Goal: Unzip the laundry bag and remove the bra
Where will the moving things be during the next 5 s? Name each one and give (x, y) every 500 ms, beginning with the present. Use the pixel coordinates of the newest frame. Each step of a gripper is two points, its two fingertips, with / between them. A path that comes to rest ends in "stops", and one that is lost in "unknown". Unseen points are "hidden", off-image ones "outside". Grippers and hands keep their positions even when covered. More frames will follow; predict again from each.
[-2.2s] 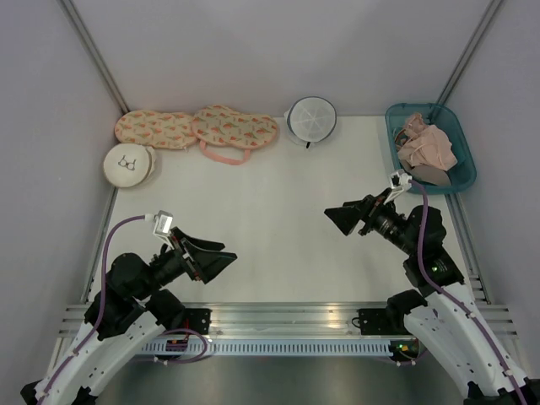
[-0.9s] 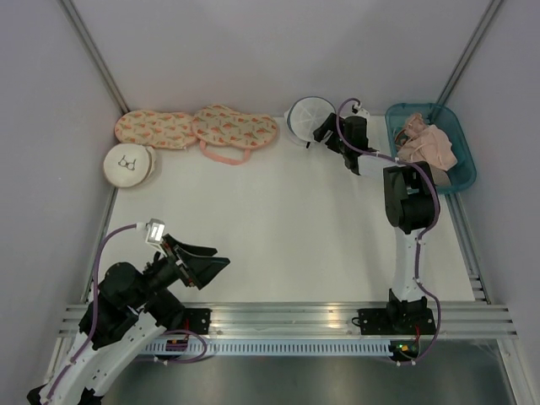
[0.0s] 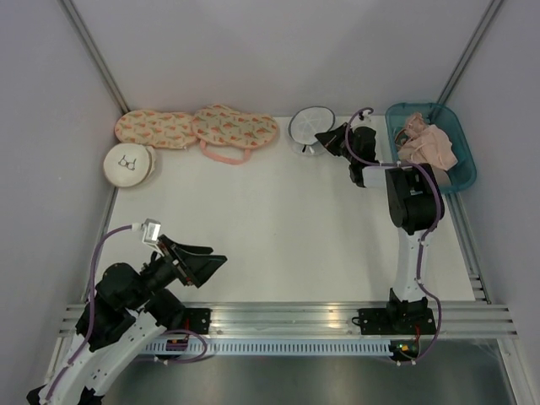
round white mesh laundry bag: (310, 131) (307, 185) (300, 223) (298, 230) (296, 232) (286, 234) (276, 232) (267, 229) stops
black bra: (310, 133) (307, 188) (300, 225) (298, 233) (295, 234) (285, 236) (276, 235) (267, 231) stops
robot's left gripper: (212, 248)/(225, 255) (241, 236)/(253, 236) (261, 241)/(265, 225) (281, 244)/(282, 226) (282, 229)/(282, 229) (275, 229)/(275, 229) (260, 227)/(260, 227) stops
robot's right gripper: (317, 137)/(317, 137) (309, 189)/(309, 189) (309, 221)/(309, 221) (306, 227)/(306, 227) (305, 231)/(305, 231) (304, 236)/(311, 236) (300, 264)/(308, 262) (270, 269)/(280, 265) (277, 255)/(282, 254) (275, 254)/(280, 254) (271, 251)/(277, 250)

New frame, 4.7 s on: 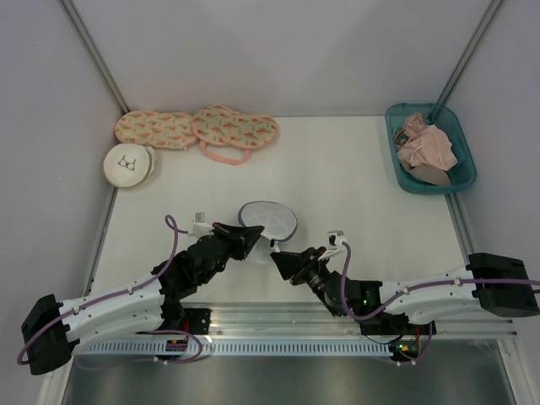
round white mesh laundry bag: (267, 230) (268, 232) (271, 235) (269, 238) (258, 244) (254, 251) (269, 264) (282, 267) (288, 260) (269, 276) (283, 279)
black bra: (267, 233) (268, 234) hidden hidden (254, 249) (254, 253) (268, 264) (281, 267) (287, 261) (267, 278) hidden
robot's left gripper: (262, 227)/(262, 227) (262, 227)/(262, 227) (265, 228)/(265, 228) (261, 231)/(261, 231) (251, 242)/(251, 242) (242, 255)/(242, 255) (262, 279)/(262, 279) (259, 272)/(272, 286) (225, 252)/(247, 252) (227, 269)/(246, 263) (235, 279)/(250, 268)
robot's right gripper: (272, 252)/(279, 252) (272, 249)/(277, 249) (273, 243)/(274, 243) (275, 247)/(275, 247) (277, 261)/(277, 261) (287, 264)/(287, 264) (302, 263)/(302, 263) (314, 258)/(314, 258) (322, 259)/(322, 259) (266, 311)/(266, 311) (264, 269)/(264, 269)

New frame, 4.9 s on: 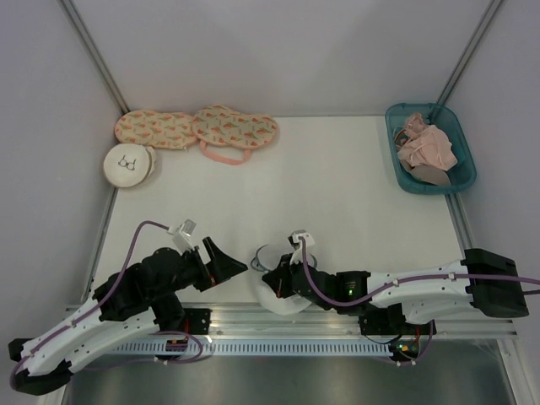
round white mesh laundry bag: (283, 279) (282, 276) (282, 275) (283, 273) (283, 263) (280, 260) (277, 258) (283, 254) (285, 257) (278, 263) (275, 269)
black bra: hidden (282, 275) (282, 275) (283, 273) (283, 263) (280, 260) (277, 258) (283, 254) (285, 256) (278, 263) hidden
robot's left gripper: (230, 275)/(246, 266) (249, 272)/(262, 258) (264, 268)/(278, 252) (267, 265)/(275, 253) (274, 261)/(274, 261) (264, 255)/(264, 255) (263, 257)/(263, 257) (271, 266)/(275, 268) (246, 241)/(272, 242) (232, 268)/(249, 259) (249, 286)/(263, 271)
robot's right gripper: (264, 276)/(264, 276) (261, 268)/(261, 268) (261, 276)/(261, 276) (267, 272)/(267, 272) (271, 272)/(271, 272) (277, 274)/(277, 274) (301, 268)/(301, 268) (315, 255)/(315, 255) (319, 253)/(319, 253) (286, 284)/(286, 284) (253, 298)/(253, 298)

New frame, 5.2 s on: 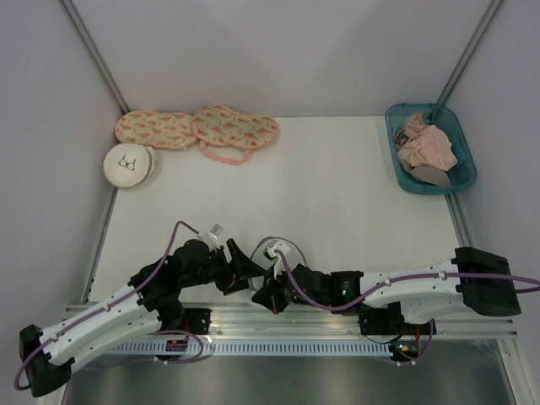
round white mesh laundry bag: (277, 270) (268, 270) (260, 271) (260, 267) (276, 252) (289, 242) (295, 248) (294, 264) (289, 269) stops
black bra: hidden hidden hidden hidden hidden (289, 245) (293, 251) (291, 265) stops
robot's left gripper: (253, 283)/(265, 271) (258, 270)/(258, 270) (253, 267)/(253, 267) (252, 266)/(252, 266) (261, 262)/(261, 262) (268, 240)/(289, 237) (246, 240)/(262, 235) (248, 278)/(263, 268) (257, 276)/(274, 265) (267, 268)/(268, 268) (267, 268)/(267, 268)
robot's right gripper: (253, 298)/(253, 298) (258, 293)/(258, 293) (264, 306)/(264, 306) (281, 295)/(281, 295) (299, 265)/(299, 265) (323, 248)/(323, 248) (310, 263)/(310, 263) (269, 290)/(269, 290) (267, 295)/(267, 295) (271, 297)/(271, 297) (276, 293)/(277, 292)

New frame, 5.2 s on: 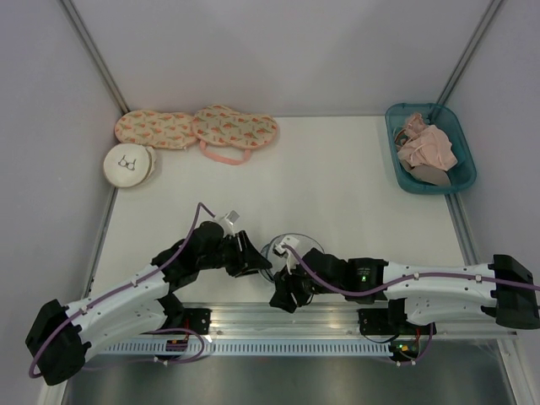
round white mesh laundry bag: (292, 267) (291, 267) (291, 267) (289, 268) (286, 269) (282, 275) (282, 300) (282, 306) (281, 305) (280, 303) (280, 296)
black bra: (288, 267) (287, 267) (287, 267) (286, 268) (285, 270) (284, 271) (283, 273) (283, 273) (282, 272) (281, 271) (272, 266)
robot's left gripper: (263, 268)/(271, 264) (256, 266)/(271, 257) (239, 260)/(256, 251) (237, 262)/(255, 254) (237, 262)/(253, 253) (236, 262)/(252, 254) (227, 255)/(245, 245) (260, 248)/(278, 252) (276, 256)/(289, 270) (279, 257)/(279, 257) (250, 251)/(250, 251)
robot's right gripper: (271, 303)/(280, 291) (274, 304)/(285, 284) (320, 250)/(346, 248) (322, 256)/(337, 257) (315, 256)/(315, 256) (304, 259)/(304, 259) (290, 326)/(288, 311) (287, 292)/(295, 277) (295, 278)/(304, 266) (300, 271)/(304, 267) (297, 268)/(307, 260)

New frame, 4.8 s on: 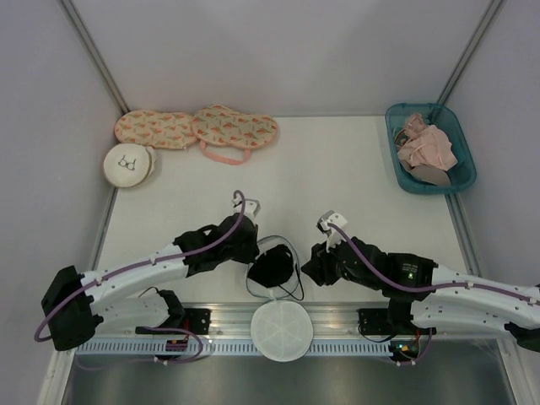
black bra: (273, 267) (272, 263) (272, 261) (271, 261) (275, 252) (309, 199) (397, 130) (436, 92) (462, 71) (470, 77) (427, 121)
robot's right gripper: (302, 268)/(309, 262) (281, 267)/(293, 260) (275, 264)/(289, 259) (278, 263)/(278, 263) (272, 258)/(272, 258) (322, 204)/(322, 204) (405, 141)/(405, 141) (449, 91)/(449, 91) (482, 63)/(482, 63) (488, 68)/(488, 68) (441, 119)/(441, 119)

